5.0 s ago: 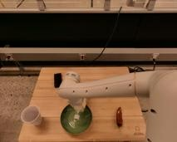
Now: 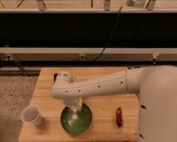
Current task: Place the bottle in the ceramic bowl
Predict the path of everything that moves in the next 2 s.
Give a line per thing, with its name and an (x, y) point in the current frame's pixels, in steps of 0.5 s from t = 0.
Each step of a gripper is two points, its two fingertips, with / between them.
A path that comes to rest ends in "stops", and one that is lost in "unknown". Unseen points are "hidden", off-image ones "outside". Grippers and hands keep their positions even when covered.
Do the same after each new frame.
clear plastic bottle with white cap: (75, 107) (75, 107) (76, 112) (76, 116) (76, 119)
robot's right gripper: (76, 108)/(73, 108) (75, 108)/(74, 108) (78, 112)/(76, 112) (83, 117)/(72, 116) (87, 119)/(65, 118)

